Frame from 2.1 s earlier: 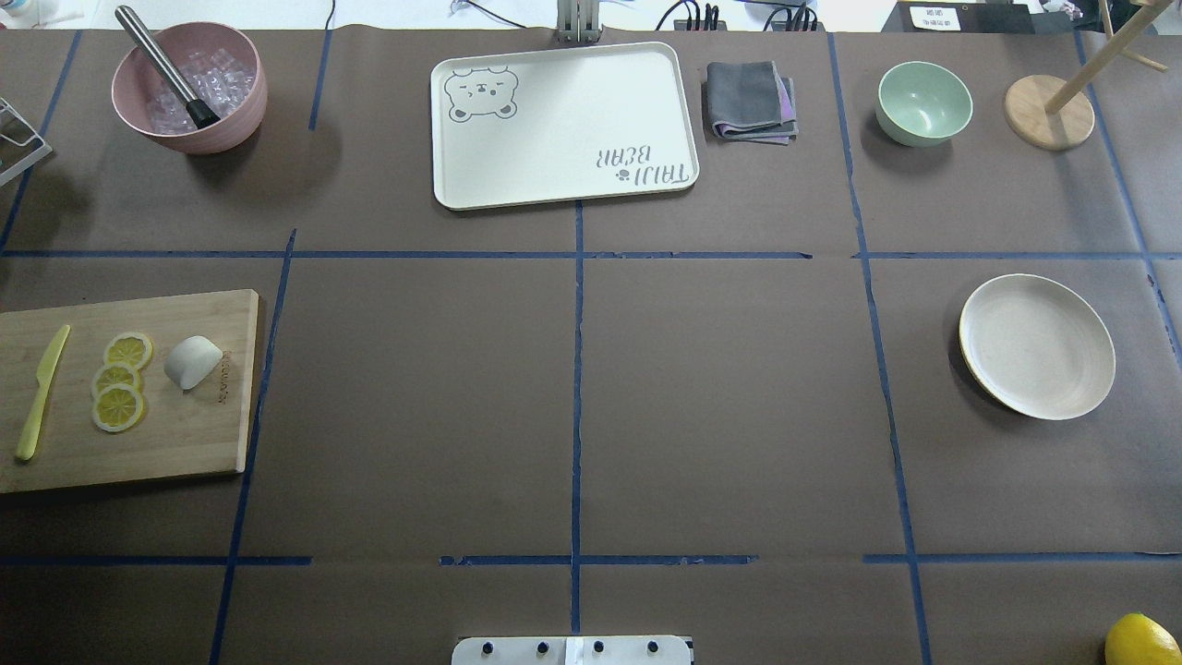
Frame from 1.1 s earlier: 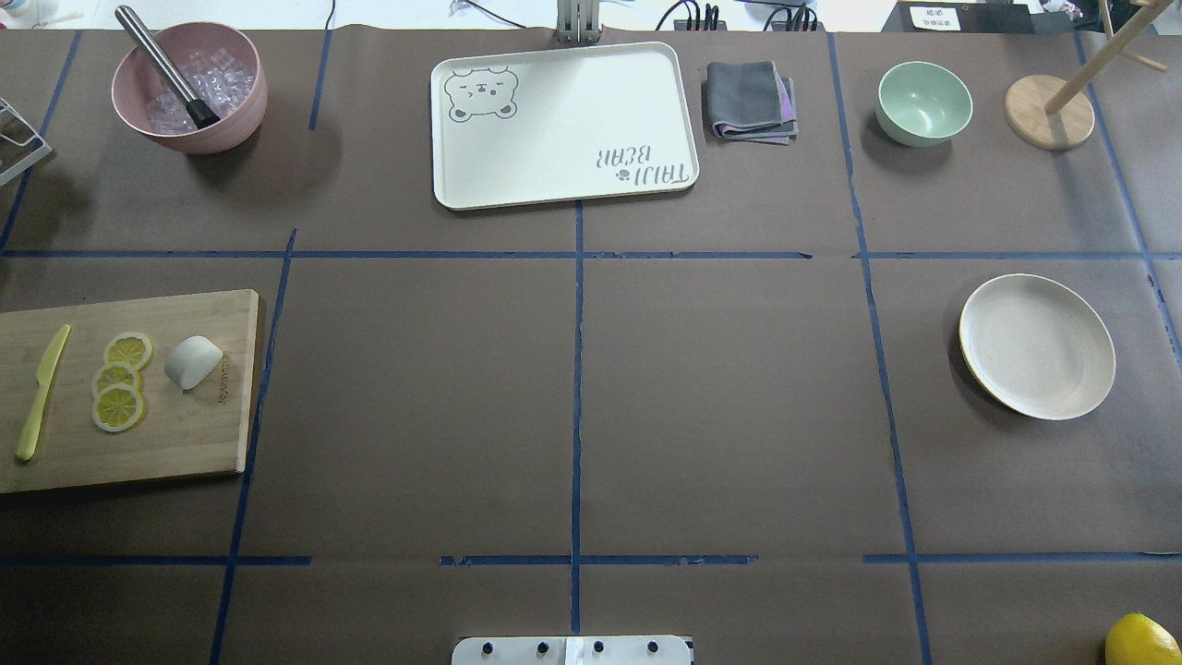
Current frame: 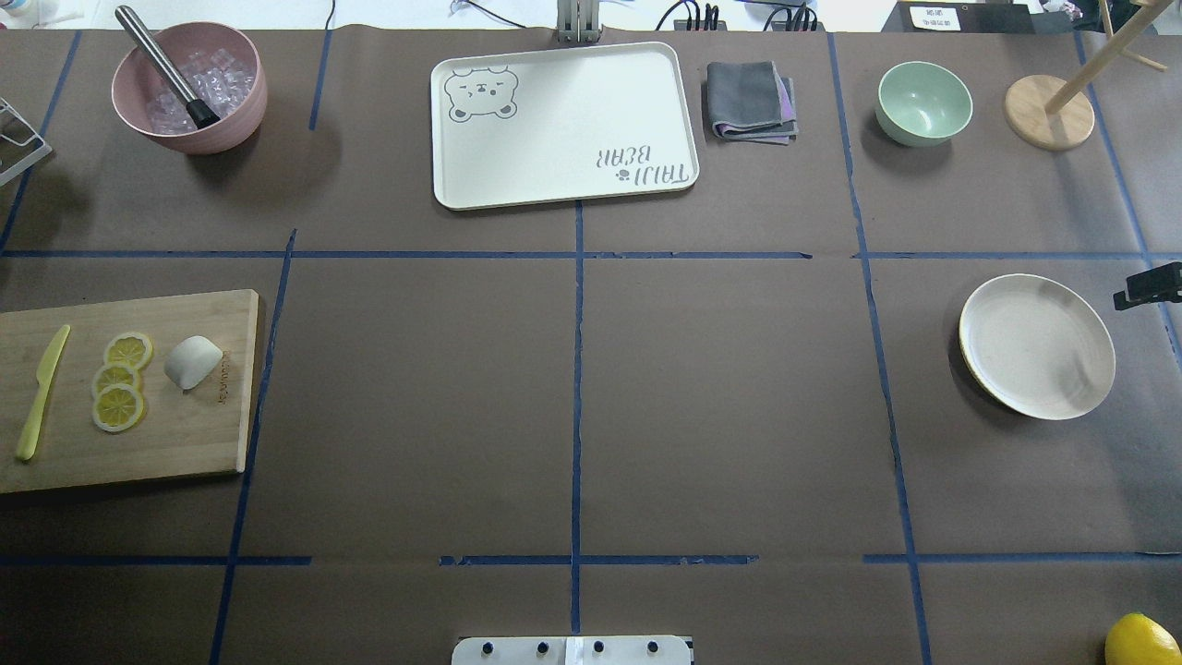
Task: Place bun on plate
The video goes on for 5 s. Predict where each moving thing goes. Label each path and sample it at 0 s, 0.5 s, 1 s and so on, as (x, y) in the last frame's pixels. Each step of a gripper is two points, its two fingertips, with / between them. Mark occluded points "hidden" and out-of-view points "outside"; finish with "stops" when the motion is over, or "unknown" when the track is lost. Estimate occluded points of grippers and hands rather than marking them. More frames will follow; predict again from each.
round cream plate: (1036, 345) (1036, 345) (1036, 345) (1036, 345) (1034, 340) (1030, 292) (973, 247) (836, 224) (700, 259) (599, 301) (578, 328)
robot's right gripper: (1118, 303)/outside (1084, 326)/(1147, 332) (1077, 339)/(1140, 344) (1083, 345)/(1123, 348) (1095, 345)/(1101, 346) (1110, 308)/(1113, 309) (1056, 241)/(1059, 242) (908, 235)/(910, 236) (756, 270)/(759, 271) (667, 319)/(670, 320) (649, 346)/(652, 347)

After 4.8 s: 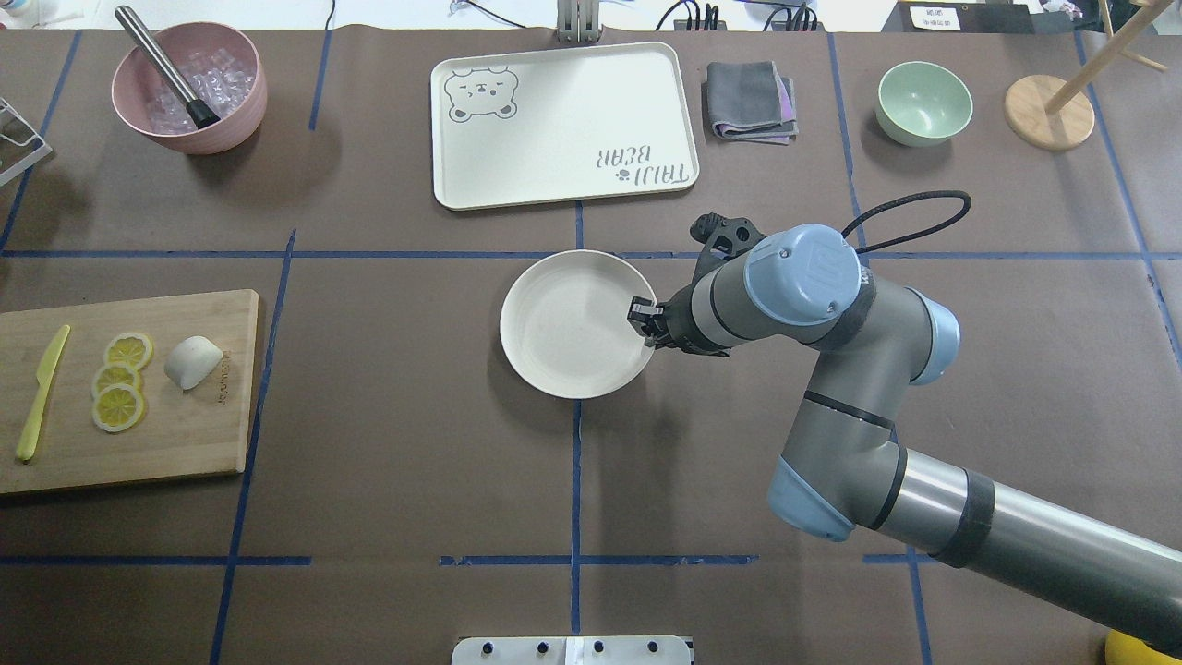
robot's left gripper: outside outside outside outside outside/(62, 294) (114, 358)/(189, 352) (150, 358)/(221, 353) (152, 361)/(223, 357) (156, 371)/(227, 367) (155, 371)/(224, 368) (163, 370)/(217, 368)
robot's right gripper: (652, 338)/(655, 339) (647, 347)/(654, 350) (631, 334)/(686, 354) (682, 305)/(754, 320) (776, 249)/(853, 252) (873, 222)/(950, 214) (933, 216)/(1009, 203) (941, 214)/(1018, 203) stops

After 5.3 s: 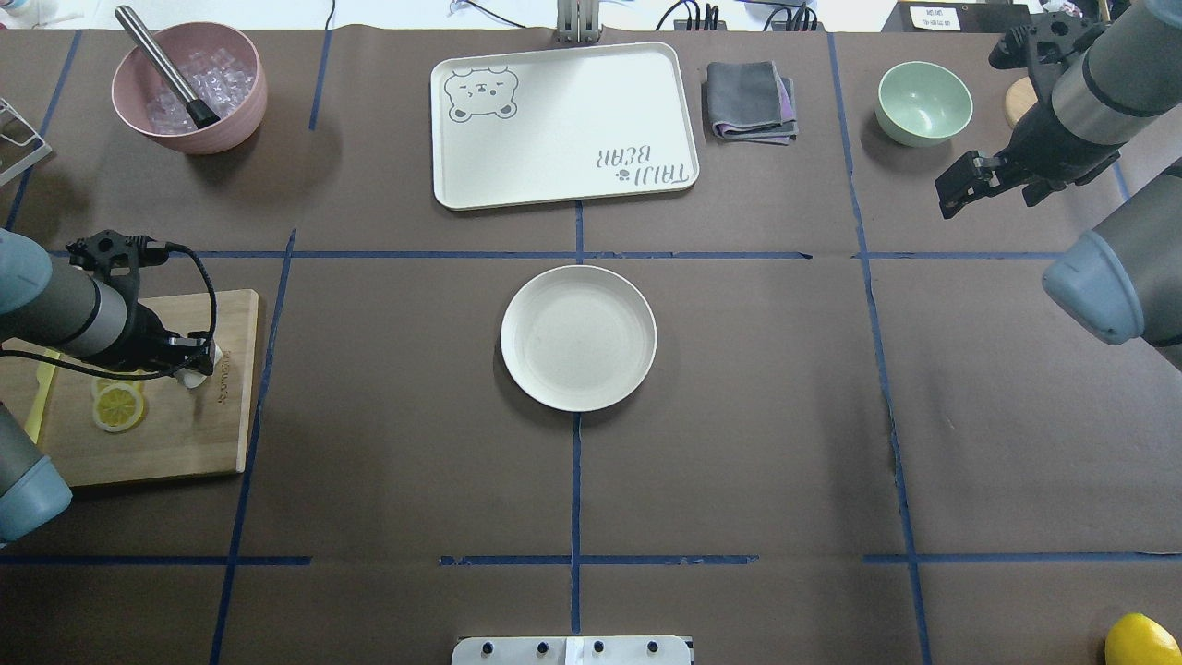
white bun: (196, 364) (203, 354) (241, 330) (345, 312) (494, 335) hidden hidden hidden hidden (580, 336) (580, 336)
robot's left gripper: (175, 368)/(211, 367) (189, 361)/(206, 360) (233, 332)/(249, 331) (338, 311)/(355, 308) (489, 343)/(506, 339) (573, 355)/(588, 351) (577, 353)/(591, 349) (564, 347)/(597, 340) (546, 339)/(611, 326) (465, 286)/(539, 279) (276, 232)/(361, 238)
robot's right gripper: (946, 212)/(1022, 201) (951, 213)/(1029, 202) (972, 213)/(1050, 203) (1020, 218)/(1098, 205) (1141, 232)/outside outside outside outside outside outside outside

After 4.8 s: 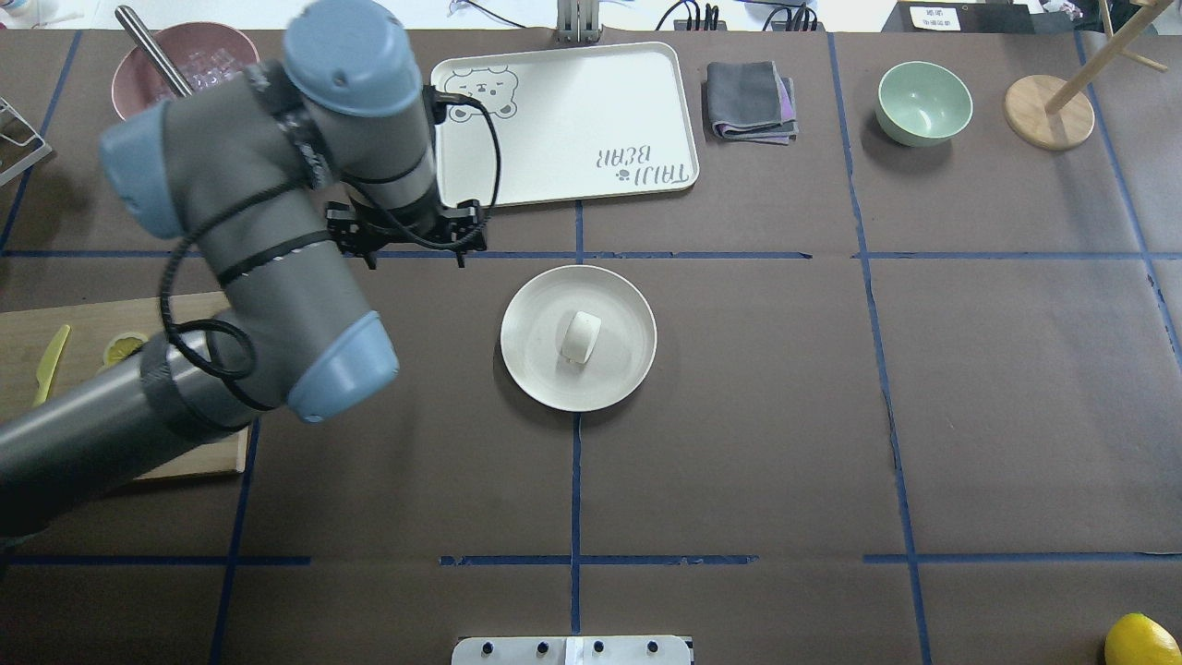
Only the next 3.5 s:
robot's left gripper: (376, 261)/(456, 260) (165, 203)/(252, 216) outside/(11, 202) outside outside stops

